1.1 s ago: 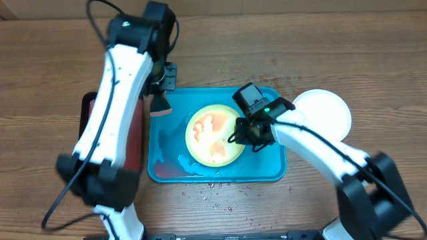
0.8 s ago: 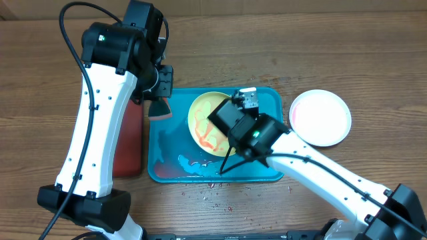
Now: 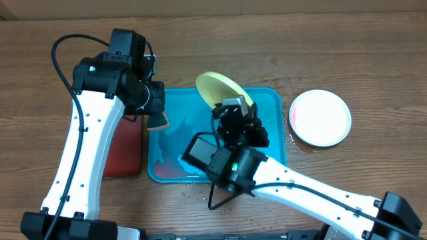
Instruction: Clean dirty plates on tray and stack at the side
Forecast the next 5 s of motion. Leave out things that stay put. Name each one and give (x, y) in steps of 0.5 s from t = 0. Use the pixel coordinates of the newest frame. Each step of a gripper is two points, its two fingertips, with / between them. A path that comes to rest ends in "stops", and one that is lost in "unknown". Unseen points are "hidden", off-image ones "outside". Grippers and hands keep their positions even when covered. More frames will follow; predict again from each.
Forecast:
yellow plate: (225, 93) (276, 97) (325, 109) (322, 115) stops
green and pink sponge: (157, 118) (122, 121) (122, 130) (113, 139) (114, 134) stops
robot's left gripper: (155, 106)/(155, 106) (117, 107)/(118, 107) (117, 118)/(118, 118) (99, 131)/(99, 131) (90, 140)/(122, 129) (83, 76)/(115, 58) (85, 78)/(117, 59) (86, 78)/(118, 59) (86, 78)/(118, 59) (86, 78)/(118, 59) (82, 77)/(120, 61)
robot's right gripper: (260, 108)/(260, 108) (310, 112)/(310, 112) (348, 130)/(349, 131) (318, 117)/(340, 132) (280, 119)/(309, 127) (312, 89)/(351, 96) (324, 73)/(366, 75) (313, 108)/(351, 101) (299, 137)/(332, 129) (295, 140)/(327, 134) (295, 140)/(327, 134)

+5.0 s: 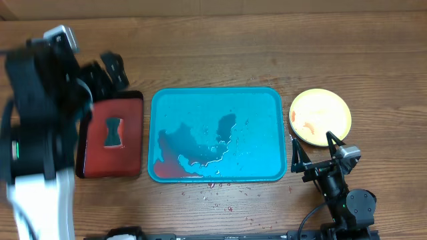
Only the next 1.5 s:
robot's left gripper: (82, 77)/(120, 61) (107, 122)/(148, 126) (117, 140)/(153, 141) (117, 141)/(153, 141)

